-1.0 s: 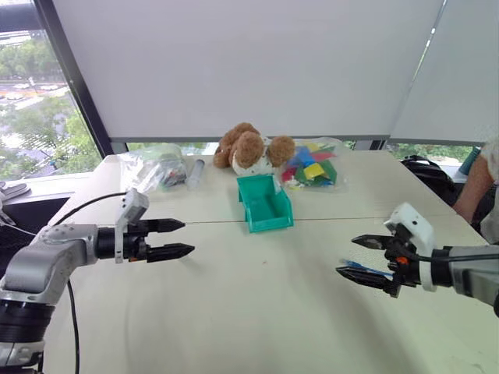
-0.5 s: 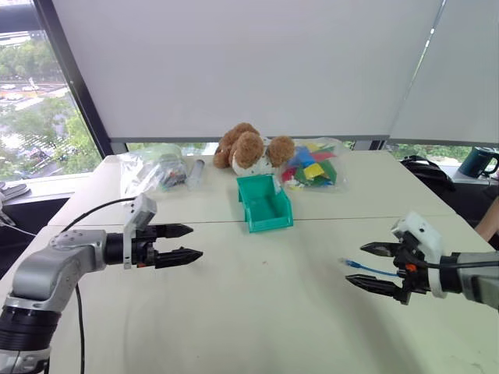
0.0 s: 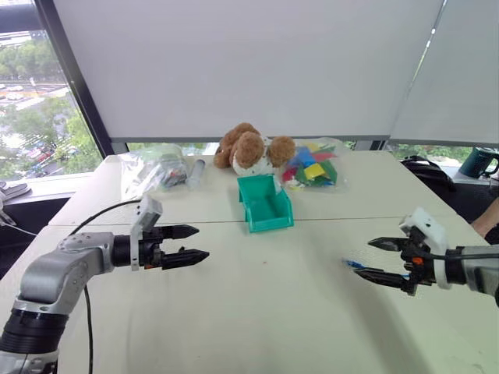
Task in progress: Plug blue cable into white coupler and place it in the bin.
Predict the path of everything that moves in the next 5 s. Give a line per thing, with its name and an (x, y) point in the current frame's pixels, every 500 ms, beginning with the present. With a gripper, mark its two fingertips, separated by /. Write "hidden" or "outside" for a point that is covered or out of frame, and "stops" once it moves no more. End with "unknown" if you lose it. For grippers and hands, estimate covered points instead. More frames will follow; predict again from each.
blue cable: (398, 276) (397, 278) (396, 280) (361, 275) (301, 280) (301, 280) (301, 280) (301, 280) (305, 233) (302, 231) (307, 213)
left gripper: (200, 231)/(210, 254) (203, 231)/(213, 255) (206, 232)/(216, 256) (208, 231)/(218, 256) (210, 238)/(219, 263) (245, 264)/(247, 299) (261, 271)/(263, 305) (262, 280)/(263, 287) (263, 245)/(264, 250) (263, 242)/(264, 249) (263, 240)/(264, 246)
right gripper: (367, 243)/(353, 270) (369, 254)/(360, 272) (370, 265)/(366, 273) (339, 268)/(339, 272) (281, 282)/(281, 286) (289, 263)/(292, 286) (311, 261)/(307, 286) (314, 273)/(306, 296) (269, 256)/(266, 258) (271, 233)/(267, 238) (270, 234)/(267, 238)

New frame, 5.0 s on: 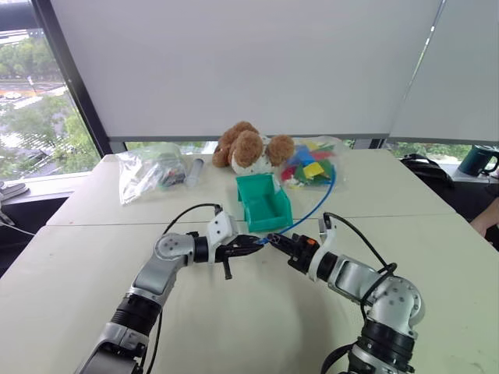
blue cable: (307, 213) (299, 203) (290, 193) (294, 188) (299, 186) (261, 203) (239, 233) (235, 241) (232, 248) (228, 256) (227, 249)
white coupler: hidden hidden (182, 252) (182, 252) (184, 252) (247, 273) (257, 278) (256, 281) (254, 283) (253, 285) (251, 287)
left gripper: (263, 240)/(264, 246) (212, 228)/(225, 242) (162, 217)/(186, 237) (169, 235)/(192, 250) (189, 249)/(196, 252) (260, 273)/(261, 282) (270, 281)/(271, 291) (268, 283)/(269, 292) (266, 284)/(267, 294) (264, 286)/(265, 295) (255, 275)/(256, 305)
right gripper: (270, 234)/(267, 238) (261, 231)/(258, 235) (252, 228)/(249, 231) (251, 223)/(249, 226) (257, 222)/(254, 225) (259, 250)/(257, 256) (252, 263)/(253, 269) (251, 266)/(253, 272) (249, 270)/(251, 276) (247, 273)/(249, 280) (247, 276)/(248, 281)

